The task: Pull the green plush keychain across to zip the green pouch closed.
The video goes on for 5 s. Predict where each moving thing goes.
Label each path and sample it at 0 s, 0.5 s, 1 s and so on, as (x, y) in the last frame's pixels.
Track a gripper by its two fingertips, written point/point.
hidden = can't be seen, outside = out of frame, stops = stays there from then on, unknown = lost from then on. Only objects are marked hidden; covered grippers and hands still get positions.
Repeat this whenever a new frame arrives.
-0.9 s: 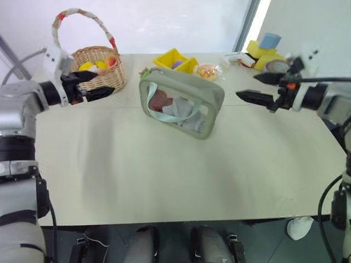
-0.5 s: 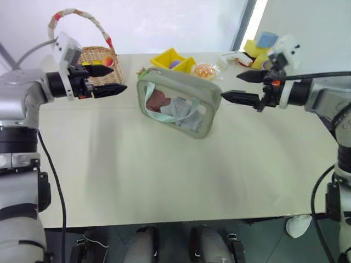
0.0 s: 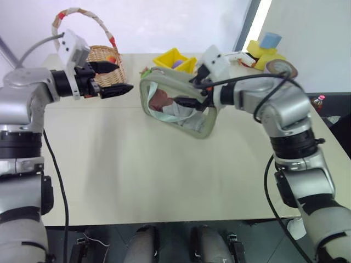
green zippered pouch: (180, 102) (180, 102) (165, 114) (159, 119) stops
green plush keychain: (144, 73) (144, 73) (122, 92) (112, 105) (112, 105) (112, 105) (112, 105) (113, 104) (129, 99) (144, 94) (147, 92)
left gripper: (120, 66)/(134, 87) (116, 69)/(132, 89) (101, 63)/(118, 83) (102, 67)/(120, 86) (104, 67)/(121, 87) (78, 92)/(94, 106) (95, 98)/(111, 108) (107, 100)/(112, 105) (126, 96)/(127, 101) (126, 84)/(134, 95) (118, 93)/(132, 109)
right gripper: (188, 82)/(172, 99) (180, 90)/(177, 95) (175, 99)/(172, 104) (168, 113)/(166, 118) (167, 106)/(167, 123) (198, 103)/(196, 121) (192, 112)/(188, 118) (192, 112)/(188, 118) (191, 111)/(187, 117) stops

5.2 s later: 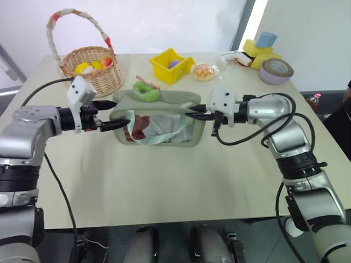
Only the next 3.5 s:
green zippered pouch: (158, 118) (160, 119) (162, 118) (162, 118) (162, 118) (163, 117) (166, 119) (166, 121)
green plush keychain: (147, 92) (147, 92) (149, 91) (148, 91) (144, 90) (196, 76) (226, 114) (213, 129)
left gripper: (117, 104)/(131, 121) (123, 113)/(126, 116) (126, 115)/(128, 117) (124, 114)/(127, 116) (126, 114)/(128, 116) (127, 114)/(129, 116) (130, 115)/(132, 117) (131, 116)/(133, 118)
right gripper: (189, 108)/(185, 114) (189, 108)/(185, 115) (159, 61)/(152, 84) (157, 90)/(151, 107) (153, 93)/(151, 96) (202, 76)/(201, 79) (229, 114)/(228, 117) (213, 131)/(211, 135)

